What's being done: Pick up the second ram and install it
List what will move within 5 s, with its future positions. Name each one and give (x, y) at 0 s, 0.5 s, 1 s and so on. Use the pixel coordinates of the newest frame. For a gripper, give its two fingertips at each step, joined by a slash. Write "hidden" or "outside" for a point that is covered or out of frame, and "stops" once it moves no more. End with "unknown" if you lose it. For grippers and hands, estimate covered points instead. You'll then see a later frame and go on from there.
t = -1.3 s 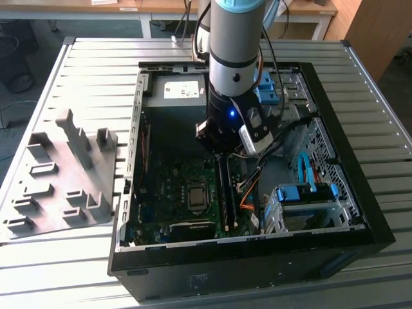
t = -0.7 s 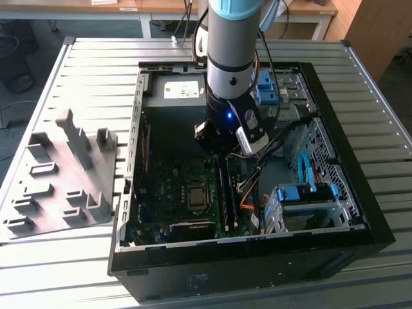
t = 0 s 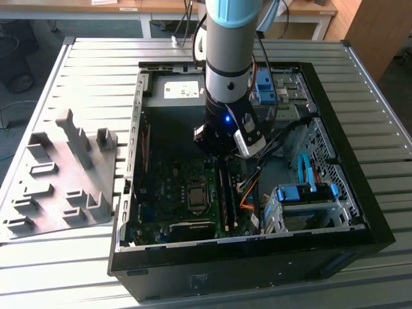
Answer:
robot gripper: (216, 164)/(221, 164) (216, 164)/(221, 164) (216, 164)/(221, 164) (217, 165)/(221, 165) (218, 172)/(222, 172) (219, 183)/(224, 183) (220, 190)/(224, 190) (220, 195)/(225, 195) (221, 200)/(226, 200) (221, 201)/(226, 201) (221, 198)/(226, 198)

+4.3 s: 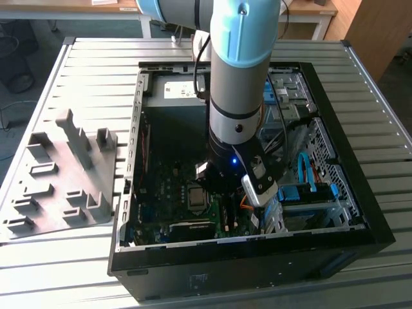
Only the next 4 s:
robot gripper: (221, 203)/(226, 203) (221, 199)/(226, 199) (221, 196)/(225, 196) (221, 192)/(225, 192) (220, 189)/(225, 189) (220, 182)/(225, 182) (220, 174)/(225, 174) (220, 165)/(225, 165) (220, 157)/(225, 157)

